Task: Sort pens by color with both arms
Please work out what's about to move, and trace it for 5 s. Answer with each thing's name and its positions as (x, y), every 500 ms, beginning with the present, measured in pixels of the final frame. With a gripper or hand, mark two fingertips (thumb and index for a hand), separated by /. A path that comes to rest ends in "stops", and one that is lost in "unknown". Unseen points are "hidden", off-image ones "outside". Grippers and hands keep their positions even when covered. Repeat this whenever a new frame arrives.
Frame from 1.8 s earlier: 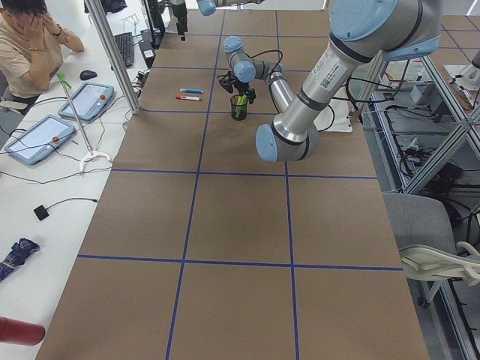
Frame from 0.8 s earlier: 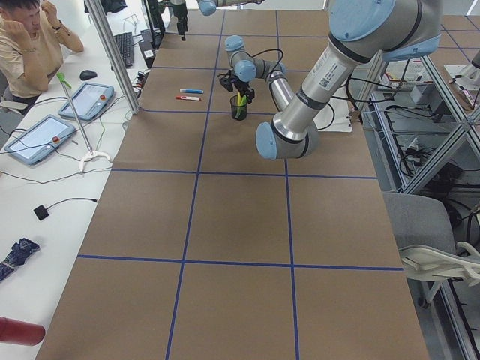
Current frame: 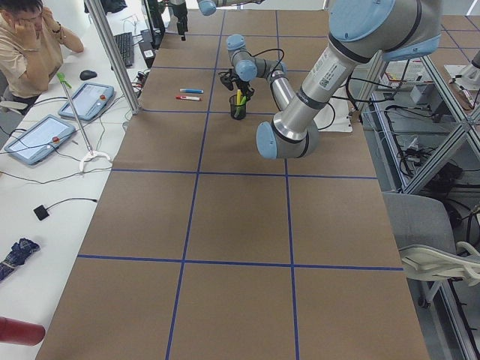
green highlighter pen: (240, 106) (240, 106) (241, 105) (238, 94) (234, 81) (221, 79) (207, 79) (193, 79) (184, 88) (178, 98) (179, 100)
human hand on the left: (17, 22)/(22, 18) (19, 21)/(24, 18) (21, 21)/(27, 17) (24, 21)/(30, 17) (29, 22)/(35, 16) (30, 22)/(37, 17) (32, 23)/(38, 18) (33, 23)/(40, 19) (31, 25)/(39, 22) (29, 28)/(37, 24) (23, 28)/(33, 24)
human hand on the right: (41, 14)/(40, 9) (40, 15)/(38, 9) (39, 15)/(37, 10) (39, 16)/(37, 10) (38, 16)/(38, 10) (40, 17)/(39, 12) (41, 18)/(40, 14) (42, 19)/(40, 15) (45, 20)/(42, 16) stops
robot's left gripper: (249, 101)/(245, 98) (248, 100)/(246, 98) (249, 97)/(247, 95) (251, 91)/(250, 89) (247, 77)/(246, 74) (233, 70)/(233, 67) (218, 72)/(218, 69) (201, 81)/(202, 78) (192, 89)/(192, 86) (188, 100)/(189, 98) (189, 103)/(189, 100)

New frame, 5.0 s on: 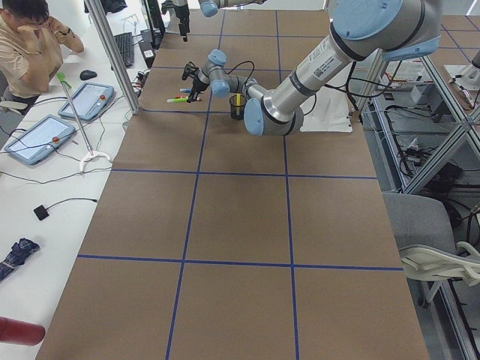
green highlighter pen: (179, 100) (181, 103) (183, 106) stops
human hand on the left: (23, 28)/(33, 24) (24, 27)/(34, 24) (26, 27)/(35, 24) (25, 27)/(34, 24) (24, 28)/(33, 24) (26, 28)/(35, 24) (28, 29)/(37, 25) (28, 28)/(36, 24) (23, 25)/(31, 21) (18, 22)/(25, 18) (16, 19)/(24, 14)
human hand on the right: (46, 23)/(42, 20) (46, 23)/(42, 20) (46, 23)/(43, 19) (46, 23)/(42, 20) (46, 24)/(43, 21) (48, 25)/(44, 22) (50, 26)/(46, 23) (50, 26)/(46, 23) (47, 23)/(43, 20) (43, 21)/(40, 17) (40, 16)/(37, 11)
robot's left gripper: (188, 103)/(189, 100) (188, 103)/(191, 96) (186, 101)/(189, 89) (185, 104)/(188, 91) (185, 115)/(189, 101) (184, 122)/(191, 108) (180, 143)/(189, 127) (175, 156)/(186, 140) (179, 158)/(190, 142) stops
robot's right gripper: (186, 42)/(188, 34) (186, 42)/(188, 34) (186, 41)/(188, 33) (186, 40)/(187, 33) (190, 42)/(189, 34) (200, 51)/(200, 45) (212, 63)/(212, 57) (225, 77)/(225, 70) (234, 91)/(233, 83) (239, 94)/(236, 87) (239, 94)/(237, 90)

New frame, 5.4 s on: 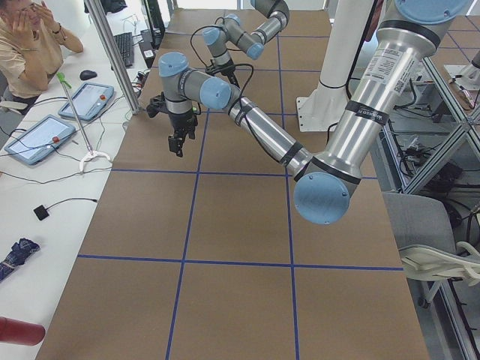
yellow highlighter pen: hidden hidden hidden hidden (230, 79) (212, 67) hidden hidden hidden hidden hidden
human hand on the left: (16, 16)/(23, 11) (20, 21)/(30, 12) (19, 21)/(30, 13) (18, 22)/(29, 14) (17, 22)/(26, 16) (15, 23)/(21, 19) (16, 23)/(22, 19) (16, 23)/(22, 19) (17, 23)/(23, 19) (24, 23)/(30, 18) (29, 23)/(35, 18)
human hand on the right: (38, 13)/(34, 5) (39, 13)/(35, 6) (39, 14)/(36, 8) (40, 15)/(36, 10) (40, 16)/(37, 12) (41, 16)/(38, 13) (41, 16)/(38, 12) (41, 16)/(38, 11) (41, 15)/(37, 11) (39, 17)/(36, 13) (38, 19)/(35, 15)
robot's right gripper: (240, 94)/(238, 92) (240, 94)/(239, 92) (241, 92)/(240, 91) (242, 84)/(241, 82) (236, 64)/(236, 62) (221, 57)/(222, 55) (201, 73)/(202, 71) (190, 94)/(191, 92) (188, 105)/(190, 103) (193, 110)/(195, 108) (194, 113)/(195, 110)

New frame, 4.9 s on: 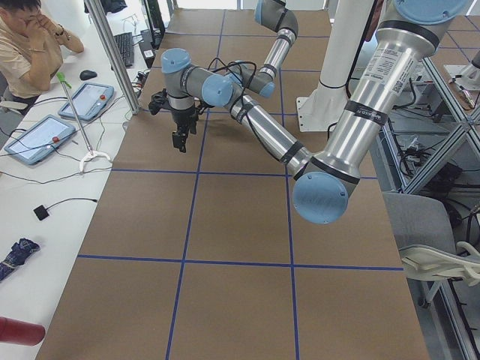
human hand on the left: (29, 23)/(35, 18) (29, 23)/(35, 17) (32, 23)/(37, 18) (36, 23)/(40, 19) (41, 25)/(46, 19) (24, 24)/(26, 19) (21, 24)/(23, 19) (41, 24)/(45, 19) (45, 31)/(51, 29) (48, 38)/(56, 39) (53, 47)/(60, 51)
human hand on the right: (38, 19)/(35, 15) (38, 19)/(35, 16) (40, 20)/(36, 17) (42, 22)/(38, 19) (46, 24)/(43, 21) (44, 16)/(42, 11) (43, 15)/(42, 9) (47, 23)/(44, 19) (48, 27)/(45, 23) (49, 30)/(46, 27) (58, 37)/(56, 36)
robot's left gripper: (183, 151)/(193, 135) (184, 151)/(193, 135) (184, 151)/(193, 135) (184, 151)/(193, 135) (183, 153)/(193, 137) (179, 161)/(189, 144) (165, 190)/(178, 170) (173, 226)/(185, 201) (191, 247)/(201, 221) (198, 252)/(207, 226) (202, 248)/(211, 222)
robot's right gripper: (194, 113)/(196, 110) (194, 113)/(195, 110) (192, 114)/(196, 107) (187, 112)/(193, 100) (177, 95)/(182, 84) (174, 65)/(177, 54) (182, 32)/(183, 24) (197, 8)/(195, 0) (215, 2)/outside (230, 2)/outside (234, 1)/outside

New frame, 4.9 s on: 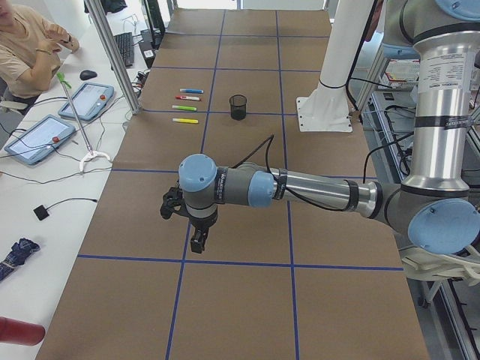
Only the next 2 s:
human hand on the left: (51, 43)/(59, 47) (57, 58)/(63, 61) (57, 61)/(63, 63) stops
human hand on the right: (49, 32)/(47, 29) (78, 49)/(80, 52) (93, 43)/(97, 45) (107, 35)/(112, 34) (115, 29)/(121, 28)

